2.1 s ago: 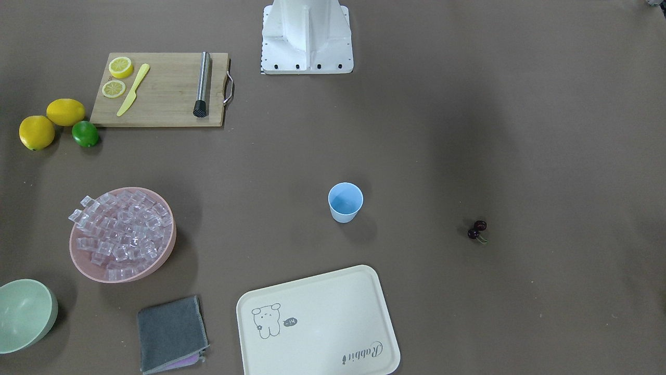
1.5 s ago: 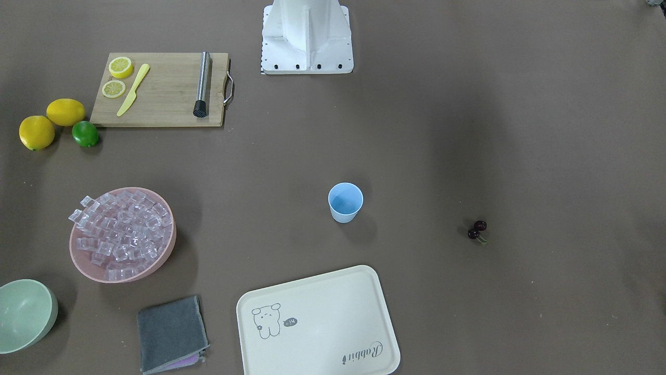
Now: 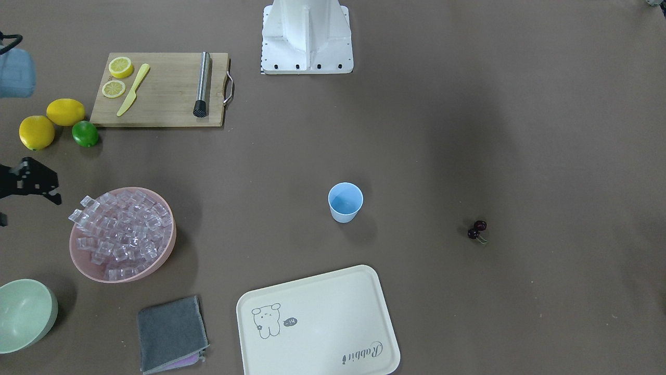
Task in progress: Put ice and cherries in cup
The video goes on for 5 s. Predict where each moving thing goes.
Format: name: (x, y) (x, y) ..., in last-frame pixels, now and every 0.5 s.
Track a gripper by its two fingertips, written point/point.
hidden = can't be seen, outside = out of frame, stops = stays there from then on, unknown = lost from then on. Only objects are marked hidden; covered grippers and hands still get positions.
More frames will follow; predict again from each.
robot's right gripper: (58, 202)/(8, 221) (103, 201)/(63, 228) (98, 203)/(65, 235) (97, 204)/(65, 235) (100, 202)/(69, 233) (101, 200)/(69, 232) (102, 200)/(71, 230) (102, 200)/(74, 228) (103, 203)/(79, 227) (102, 207)/(85, 224) (102, 207)/(85, 224)

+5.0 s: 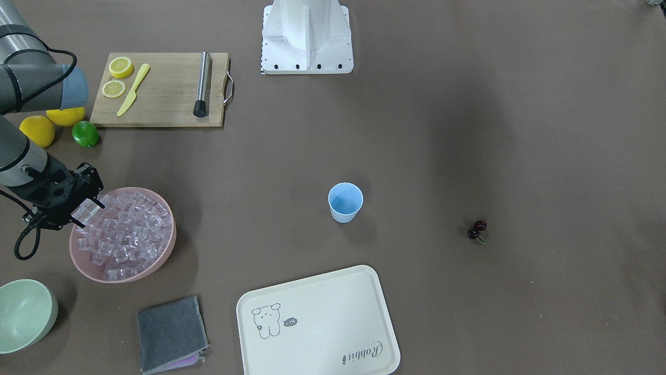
clear ice cube: (90, 210) (180, 201) (270, 192) (319, 189) (330, 191) (341, 194) (347, 197) (348, 202) (349, 206) stops
robot's right gripper: (103, 207)/(86, 224) (123, 210)/(104, 227) (265, 190)/(247, 205) (357, 177)/(340, 188) (358, 182)/(341, 193) (361, 189)/(344, 200) (362, 191)/(338, 207) (348, 200)/(318, 223) (242, 221)/(210, 255) (145, 226)/(110, 264) (116, 217)/(82, 252)

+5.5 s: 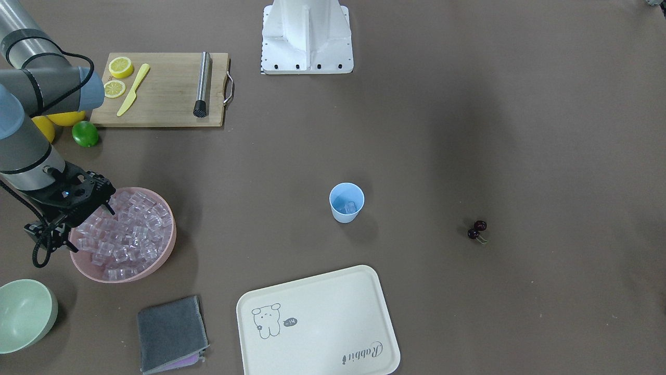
robot's right gripper: (112, 215)/(78, 249) (118, 211)/(86, 245) (119, 206)/(89, 240) (120, 205)/(89, 238) (120, 205)/(88, 238) (119, 204)/(87, 237) (119, 203)/(87, 236) (118, 204)/(87, 235) (117, 204)/(85, 237) (117, 206)/(87, 236) (115, 209)/(91, 234)

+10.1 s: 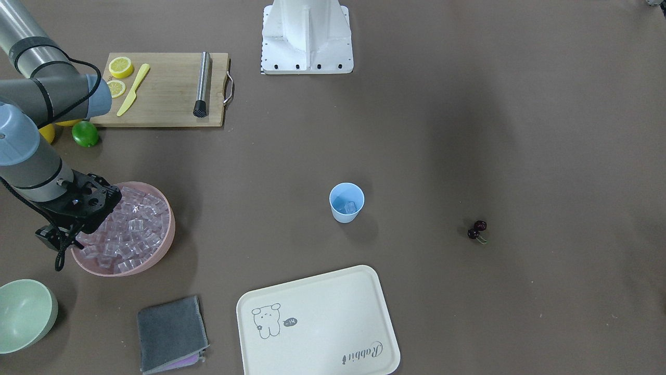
clear ice cube: hidden hidden hidden hidden (88, 230) (146, 214) (205, 200) (267, 195) (330, 191) (349, 193) (351, 198)
robot's right gripper: (110, 211)/(83, 245) (107, 214)/(80, 247) (101, 224)/(83, 244) (98, 227)/(84, 242) (89, 222)/(74, 238) (126, 207)/(108, 222) (242, 186)/(224, 198) (329, 179)/(312, 189) (359, 185)/(343, 194) (360, 187)/(344, 196) (361, 189)/(340, 201)

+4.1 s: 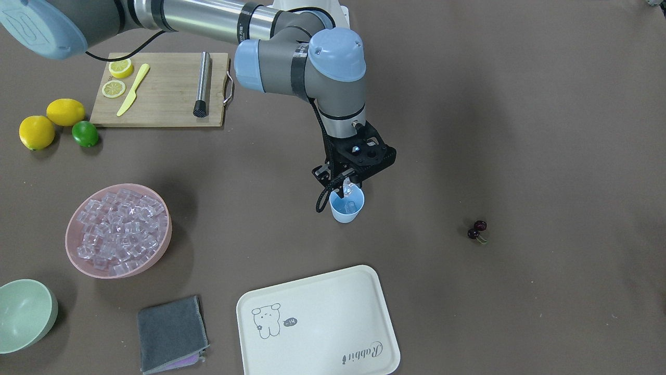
robot's left gripper: outside outside outside outside (582, 201)/(536, 187) (526, 228)/(485, 215) (507, 228)/(470, 217) (490, 226)/(462, 218) (492, 232)/(467, 226) (489, 234)/(476, 231) (483, 233)/(476, 231)
robot's right gripper: (359, 186)/(343, 195) (360, 188)/(344, 197) (365, 187)/(337, 203) (299, 194)/(257, 219) (56, 183)/(6, 216) outside outside outside outside outside outside

